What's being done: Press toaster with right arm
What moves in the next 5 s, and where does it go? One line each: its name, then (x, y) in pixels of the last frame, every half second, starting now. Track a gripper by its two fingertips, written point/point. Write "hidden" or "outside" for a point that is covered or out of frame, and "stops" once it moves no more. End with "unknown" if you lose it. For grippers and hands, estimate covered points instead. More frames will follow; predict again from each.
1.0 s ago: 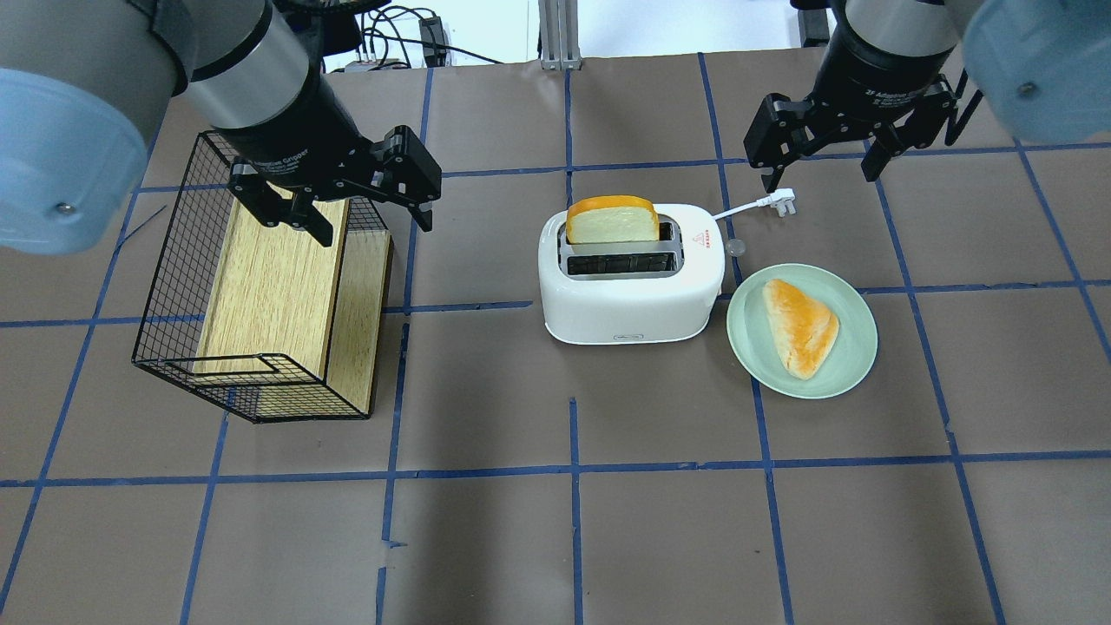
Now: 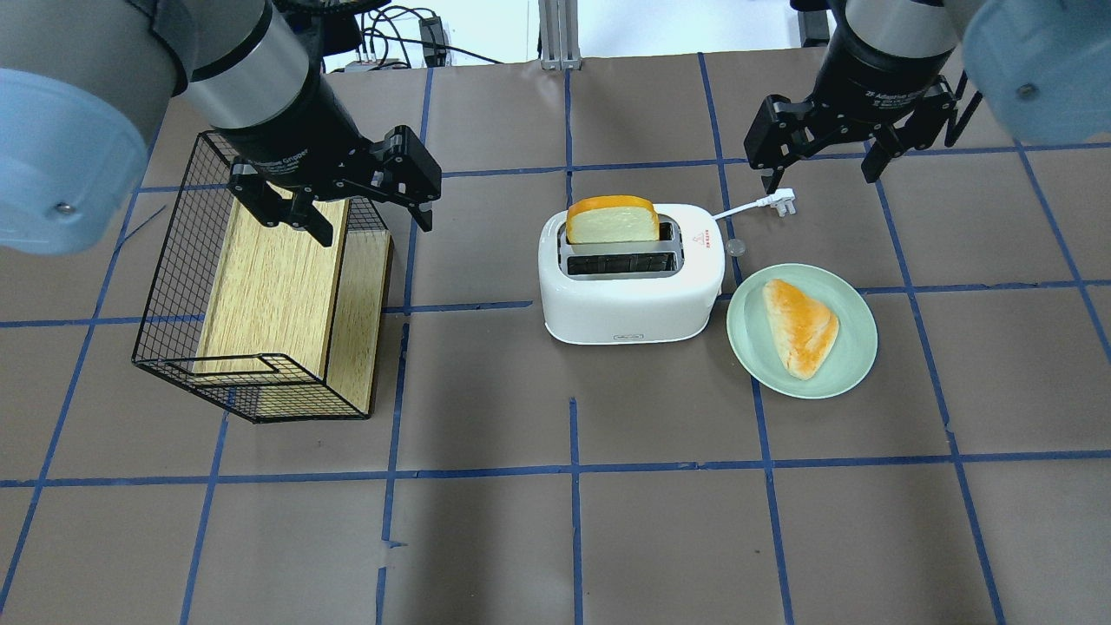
right gripper: (769, 191)/(870, 179) (774, 199)/(871, 182) (785, 201)/(839, 187) (785, 210)/(814, 200) (776, 225)/(798, 220) (766, 241)/(782, 240) (760, 245)/(774, 248) (761, 234)/(775, 238) (745, 245)/(757, 248) (743, 251)/(757, 254) (741, 262)/(755, 264)

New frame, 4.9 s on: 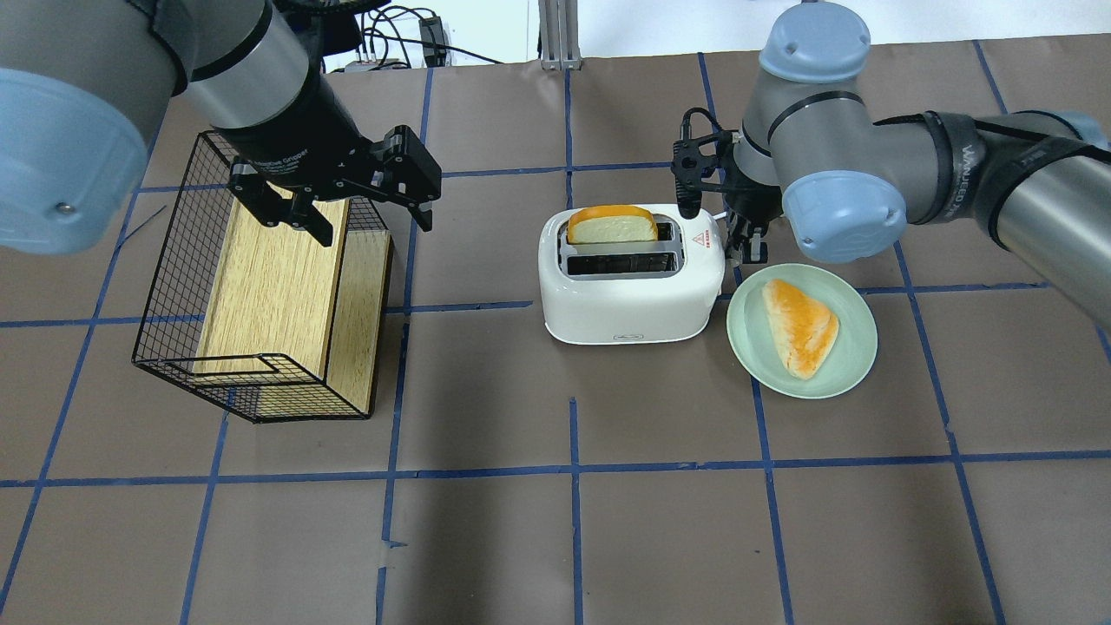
right gripper: (741, 260)/(755, 262) (740, 272)/(753, 274) (739, 278)/(752, 281) (739, 282)/(752, 286) (741, 279)/(754, 283) (746, 256)/(759, 260) (755, 214)/(765, 218) (766, 187)/(783, 188) (765, 182)/(818, 177) (767, 174)/(856, 167) (790, 168)/(882, 161)

